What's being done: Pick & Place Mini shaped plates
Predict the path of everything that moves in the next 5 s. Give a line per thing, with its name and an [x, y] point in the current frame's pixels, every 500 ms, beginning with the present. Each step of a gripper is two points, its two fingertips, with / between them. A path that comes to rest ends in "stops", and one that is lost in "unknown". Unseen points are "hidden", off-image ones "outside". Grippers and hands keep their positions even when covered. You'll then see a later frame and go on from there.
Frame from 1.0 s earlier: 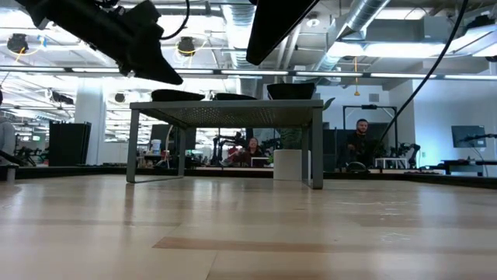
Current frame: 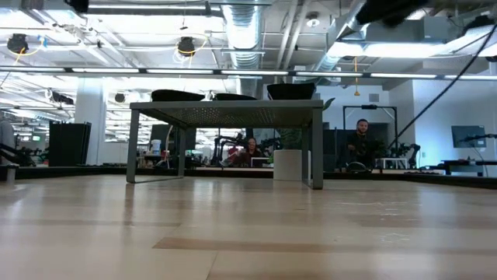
robot's left gripper: outside outside outside outside outside outside [99, 3]/outside [105, 12]/[98, 6] [112, 25]/[106, 20] [124, 39]/[123, 35] [116, 14]/[114, 9]
robot's right gripper: [365, 11]/[358, 18] [374, 27]/[367, 35] [403, 15]/[394, 22] [410, 27]/[401, 33] [420, 31]/[410, 36] [426, 32]/[416, 37] [422, 36]/[413, 41] stops

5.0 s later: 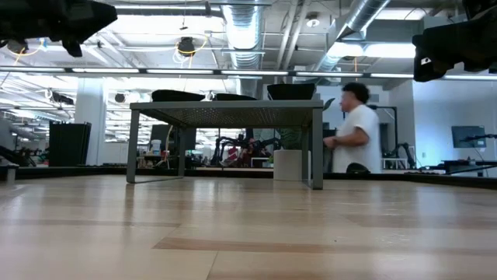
robot's left gripper: [116, 14]/[114, 9] [108, 9]/[103, 3] stops

